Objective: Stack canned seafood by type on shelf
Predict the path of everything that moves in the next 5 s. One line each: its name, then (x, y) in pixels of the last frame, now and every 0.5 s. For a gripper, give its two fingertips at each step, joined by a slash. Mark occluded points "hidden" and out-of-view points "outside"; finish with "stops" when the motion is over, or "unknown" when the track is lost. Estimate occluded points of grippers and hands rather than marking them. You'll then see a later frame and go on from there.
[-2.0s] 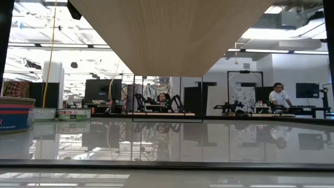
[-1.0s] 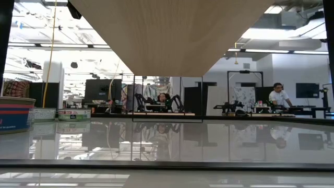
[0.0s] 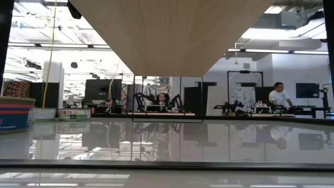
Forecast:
left gripper: outside outside outside outside (93, 40)/(90, 28) (79, 71)/(83, 62) (75, 89)/(85, 85) (77, 99)/(85, 96) (81, 106)/(84, 104) (74, 110)/(76, 109) (75, 111)/(78, 110)
right gripper: outside outside outside outside (292, 49)/(288, 47) (264, 60)/(261, 58) (242, 50)/(240, 47) (231, 48)/(230, 46) (226, 54)/(225, 52) (229, 51)/(228, 49) (231, 47)/(230, 45)

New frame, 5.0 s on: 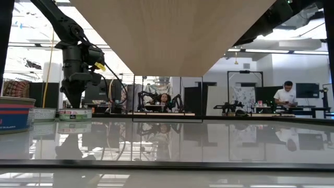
green-and-white labeled tuna can: (75, 115) (79, 115) (82, 114) (82, 114) (82, 114) (88, 114) (88, 111) (87, 106) (95, 114) stops
left gripper: (75, 111)/(78, 110) (78, 103)/(80, 101) (81, 94)/(83, 92) (74, 105)/(78, 104) (71, 111)/(75, 110) (78, 112)/(81, 111) (78, 113)/(81, 111) (75, 113)/(78, 110) (76, 112)/(79, 111) (83, 108)/(86, 107) (84, 109)/(90, 108)
right gripper: (231, 47)/(230, 45) (234, 44)/(233, 42) (236, 41)/(235, 39) (240, 37)/(239, 35) (242, 36)/(241, 34) (243, 34)/(242, 32) (244, 33)/(243, 31) (245, 33)/(244, 31) (245, 33)/(244, 31) (246, 31)/(245, 29) (247, 30)/(246, 28)

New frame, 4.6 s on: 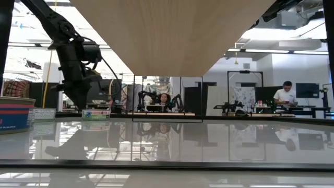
green-and-white labeled tuna can: (95, 114) (98, 115) (96, 115) (95, 114) (93, 110) (91, 107) (91, 107) (91, 107) (88, 105) (85, 103) (83, 95)
left gripper: (81, 111)/(85, 110) (85, 109)/(91, 108) (85, 110)/(89, 109) (84, 110)/(87, 109) (79, 114)/(83, 112) (75, 113)/(81, 110) (85, 99)/(92, 96) (95, 85)/(103, 82) (93, 88)/(102, 85) (88, 95)/(97, 92) (84, 93)/(94, 90)

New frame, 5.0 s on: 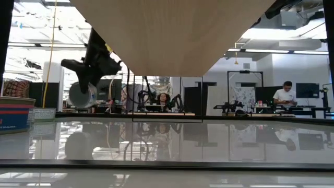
green-and-white labeled tuna can: (83, 95) (88, 68) hidden hidden hidden hidden hidden hidden hidden hidden hidden
left gripper: (84, 93)/(94, 90) (91, 66)/(94, 63) outside outside outside outside outside outside outside outside outside

